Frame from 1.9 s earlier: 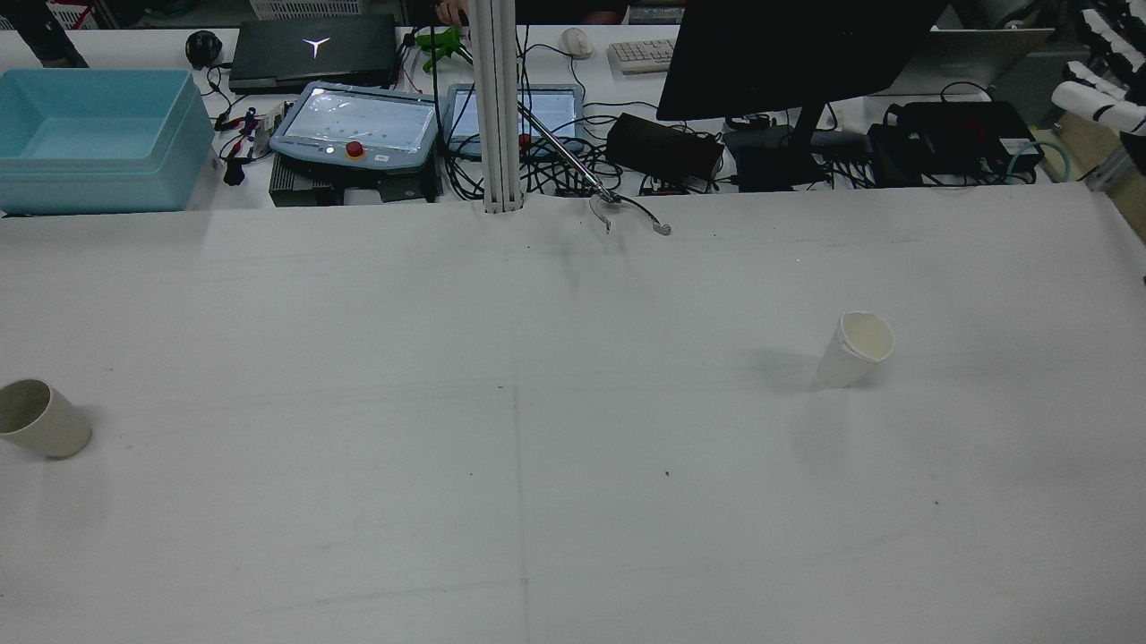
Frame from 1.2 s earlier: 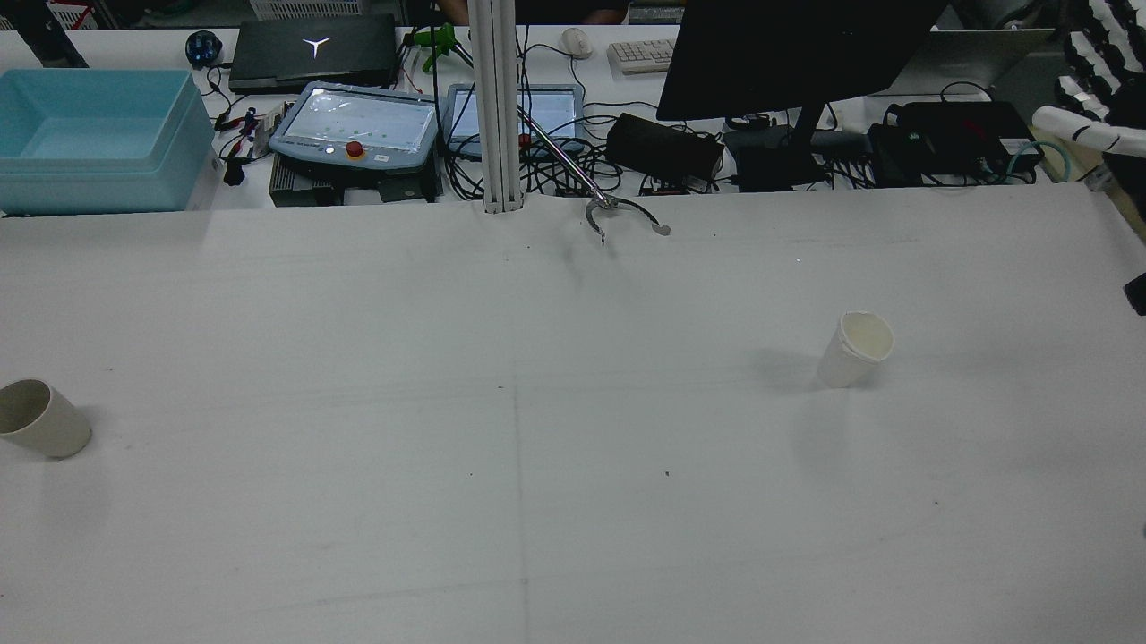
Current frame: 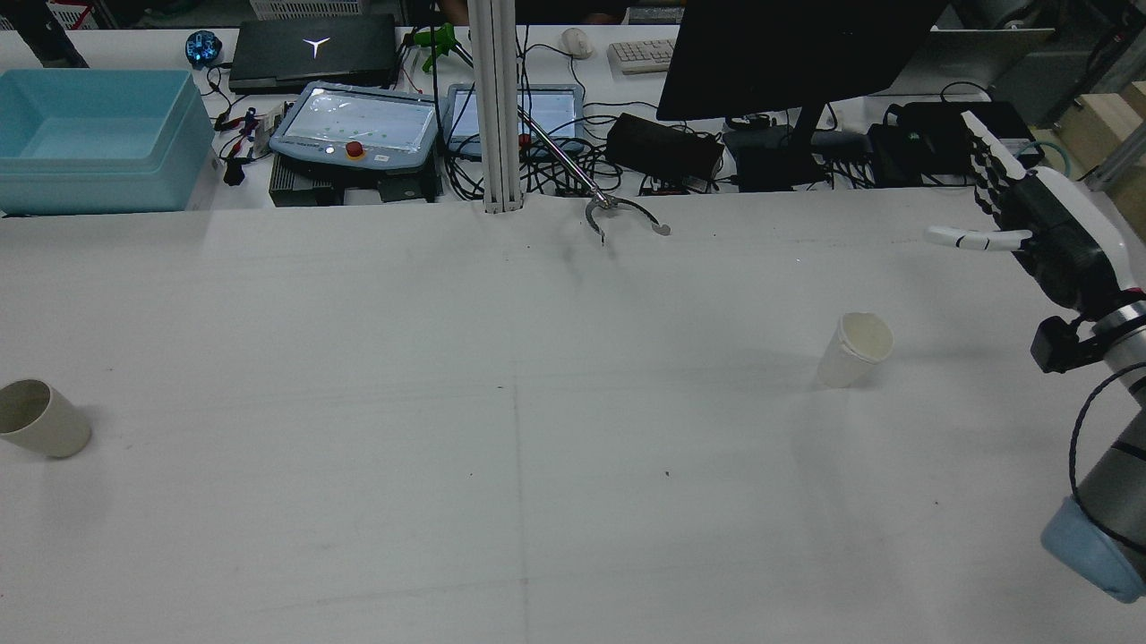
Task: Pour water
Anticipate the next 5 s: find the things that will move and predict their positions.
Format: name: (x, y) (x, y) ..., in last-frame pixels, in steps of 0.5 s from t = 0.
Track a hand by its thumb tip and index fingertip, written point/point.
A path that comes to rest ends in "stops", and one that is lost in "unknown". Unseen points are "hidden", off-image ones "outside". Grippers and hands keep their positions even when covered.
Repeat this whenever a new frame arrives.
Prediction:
right robot hand: (926, 233)/(965, 113) (924, 236)/(961, 119) (919, 234)/(954, 120) (912, 231)/(948, 120) (907, 227)/(943, 116) (898, 223)/(933, 112) (894, 223)/(927, 111) (891, 224)/(924, 112) stops

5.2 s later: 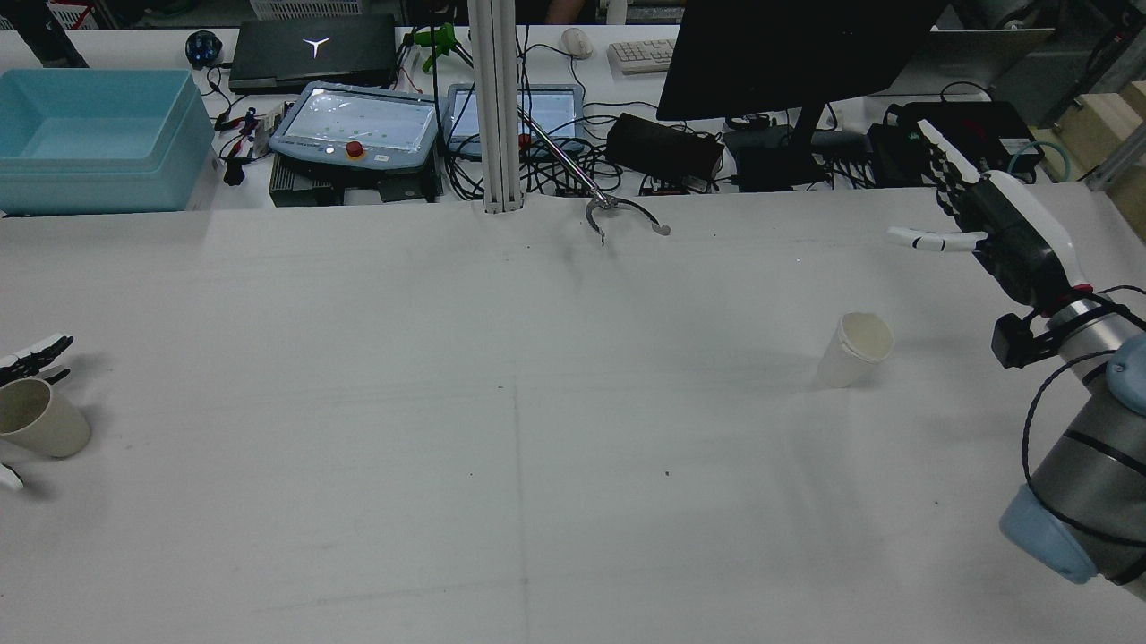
beige paper cup: (41, 419) (41, 418) (43, 415) (42, 417) (41, 419) (41, 419) (35, 420) (21, 426) (17, 427) (10, 431) (4, 434)
left robot hand: (21, 487)/(73, 336) (38, 474)/(83, 329) (49, 467)/(98, 324) (42, 473)/(94, 330) (35, 479)/(91, 335) (34, 480)/(92, 344) (40, 475)/(92, 366) (27, 487)/(89, 382) (23, 487)/(84, 387) (11, 491)/(74, 392) (1, 491)/(65, 390)

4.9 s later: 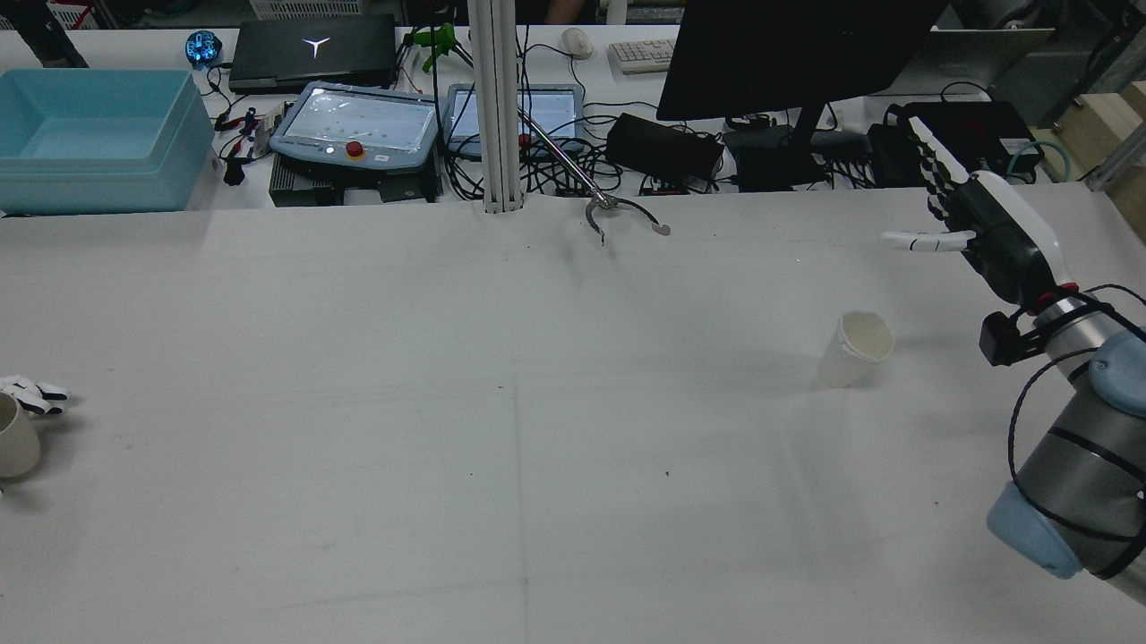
beige paper cup: (5, 435) (2, 431) (0, 417) (0, 392) hidden hidden hidden hidden hidden hidden hidden
left robot hand: (2, 494)/(66, 395) (0, 482)/(62, 377) (0, 465)/(49, 360) (0, 433)/(49, 335) (0, 431)/(38, 337) (0, 430)/(28, 339) (0, 429)/(21, 340) (0, 432)/(13, 342) outside outside outside
right robot hand: (881, 236)/(911, 116) (874, 225)/(908, 111) (871, 225)/(903, 111) (863, 230)/(891, 121) (861, 260)/(884, 153) (860, 290)/(877, 185) (876, 306)/(891, 204) (872, 307)/(894, 211) (847, 317)/(875, 222) (841, 331)/(865, 233) (850, 343)/(873, 247)

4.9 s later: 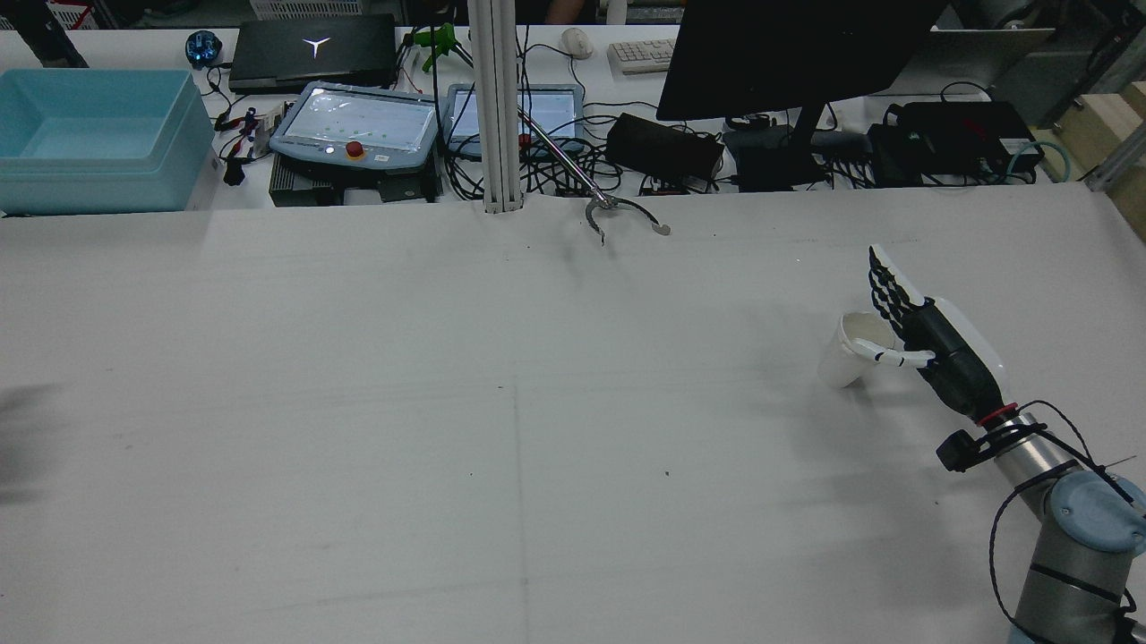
right robot hand: (851, 342)/(874, 245) (850, 347)/(869, 253) (849, 353)/(865, 261) (849, 359)/(860, 269) (856, 354)/(866, 268) (858, 351)/(865, 270) (851, 353)/(859, 269) (844, 352)/(853, 266) (838, 354)/(849, 267) (836, 360)/(846, 274) (837, 361)/(837, 285)

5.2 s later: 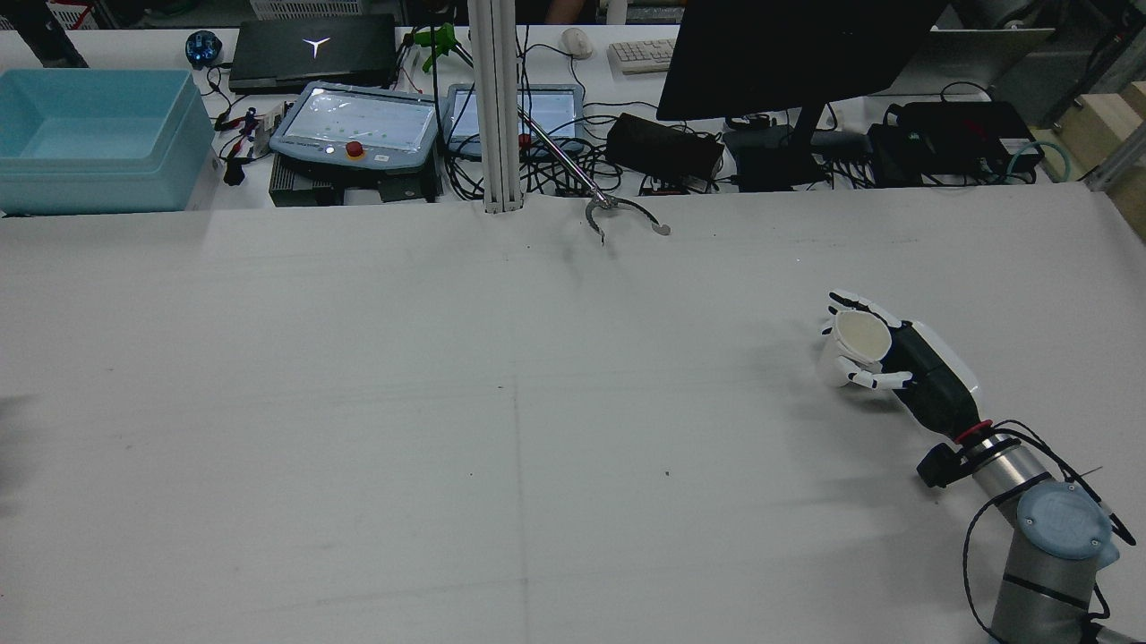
beige paper cup: hidden hidden (4, 381) (164, 358) (298, 373) (427, 391) (519, 405) (525, 406) (545, 413) (565, 435) (485, 378)
white paper cup: (856, 349) (865, 346) (873, 304) (869, 260) (819, 241) (765, 224) (706, 239) (644, 317) (654, 323) (663, 310) (719, 270)
left robot hand: outside outside (4, 426)/(61, 322) (184, 414)/(236, 317) (314, 434)/(362, 334) (436, 458)/(480, 353) (523, 473)/(564, 367) (530, 469)/(570, 366) (550, 478)/(591, 372) (567, 503)/(613, 393) (491, 443)/(539, 338)
right robot hand: (838, 361)/(829, 293) (847, 361)/(832, 286) (847, 319)/(833, 246) (840, 277)/(823, 201) (792, 269)/(768, 177) (739, 263)/(708, 156) (689, 288)/(638, 165) (653, 374)/(555, 236) (665, 376)/(569, 247) (671, 362)/(583, 238) (708, 313)/(656, 193)

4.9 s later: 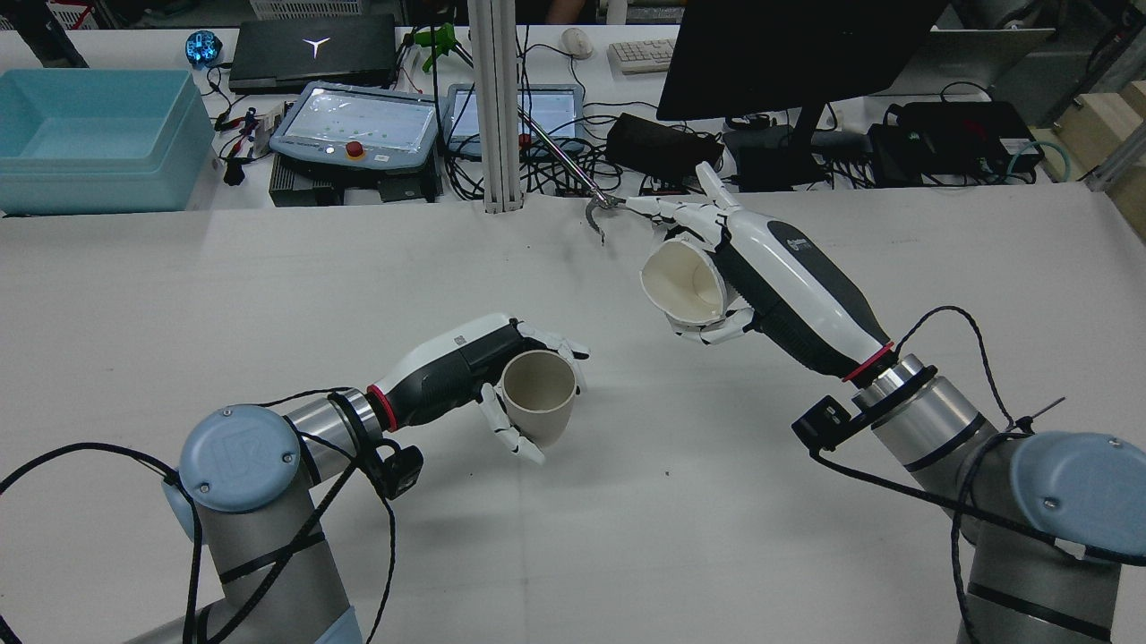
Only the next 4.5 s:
beige paper cup: (537, 394) (337, 333) (138, 326) (26, 357) (3, 391) (0, 411) stops
white paper cup: (689, 284) (802, 230) (847, 241) (854, 253) (850, 256) (847, 258) (845, 260) (843, 263) (847, 271) (878, 307)
left robot hand: (541, 460)/(589, 352) (351, 394)/(396, 298) (164, 382)/(201, 286) (45, 412)/(74, 309) (10, 437)/(37, 330) (0, 447)/(27, 340) outside outside outside outside
right robot hand: (684, 333)/(620, 202) (777, 257)/(758, 166) (820, 258)/(805, 195) (827, 267)/(812, 211) (823, 271)/(809, 213) (820, 274)/(807, 215) (819, 277)/(806, 217) (817, 279)/(805, 219) (822, 286)/(810, 225) (855, 319)/(844, 259)

